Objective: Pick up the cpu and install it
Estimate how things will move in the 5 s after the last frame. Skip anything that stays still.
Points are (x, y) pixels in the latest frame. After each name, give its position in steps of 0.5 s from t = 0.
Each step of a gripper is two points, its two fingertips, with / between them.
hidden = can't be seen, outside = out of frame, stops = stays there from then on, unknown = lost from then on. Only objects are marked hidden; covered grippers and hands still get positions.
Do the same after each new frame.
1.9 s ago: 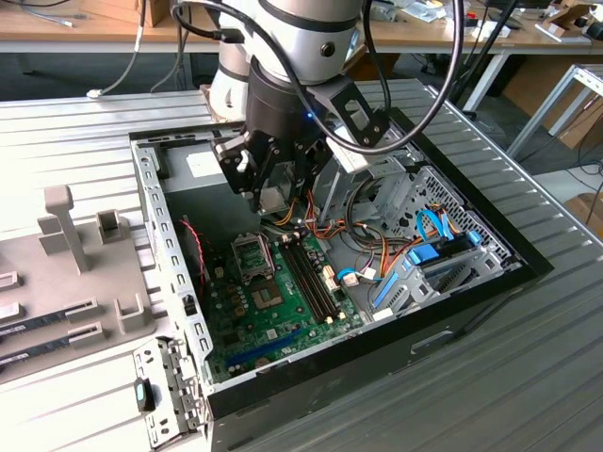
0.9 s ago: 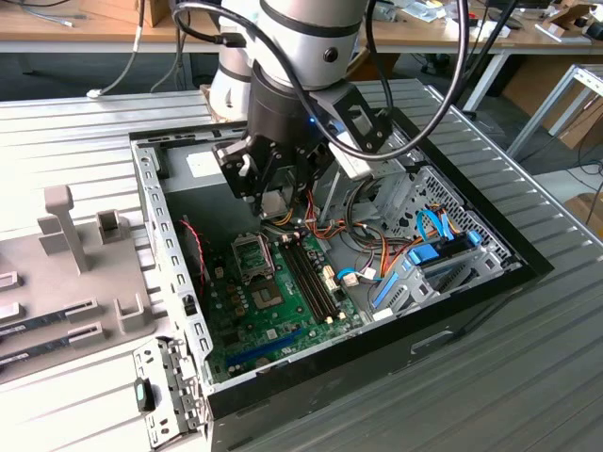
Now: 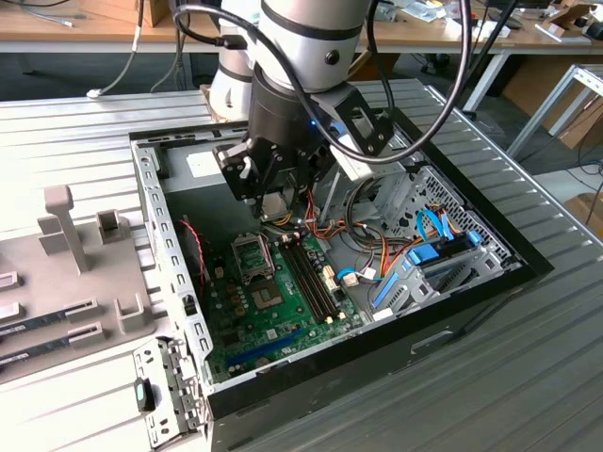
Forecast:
square silver CPU: (275, 204) (275, 206) (276, 207) (276, 208) (277, 210) (277, 211) (278, 213) (279, 214) stops
gripper: (287, 203)/(257, 211) (287, 205)/(258, 212) (288, 206)/(258, 213) (288, 207)/(259, 215) (289, 209)/(260, 217) (290, 210)/(260, 218) (290, 212)/(261, 220) (291, 213)/(262, 221) stops

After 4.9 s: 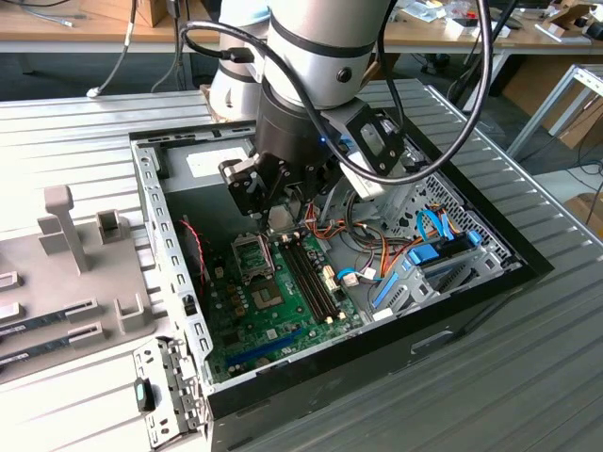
square silver CPU: (281, 218) (281, 219) (282, 220) (283, 222) (283, 223) (284, 224) (284, 226) (285, 227) stops
gripper: (293, 216)/(263, 224) (293, 217)/(264, 226) (294, 219)/(264, 227) (295, 220)/(265, 229) (296, 222)/(266, 230) (296, 223)/(266, 232) (297, 224)/(267, 233) stops

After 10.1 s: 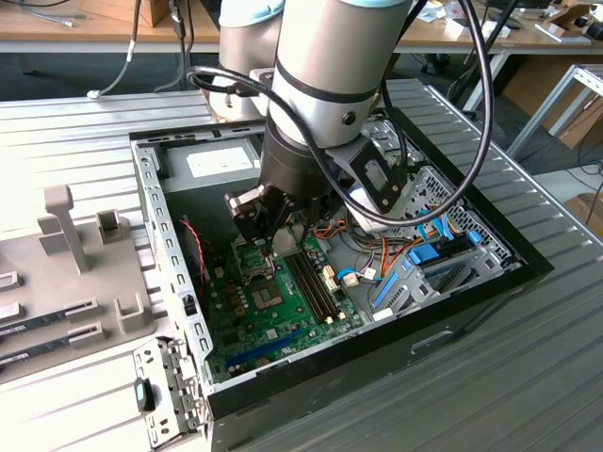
square silver CPU: (285, 241) (284, 245) (284, 247) (284, 248) (283, 250) (283, 251) stops
gripper: (296, 239)/(267, 248) (296, 241)/(267, 250) (295, 245)/(266, 254) (295, 246)/(266, 255) (294, 247)/(266, 256) (294, 248)/(266, 257) (294, 249)/(266, 258) stops

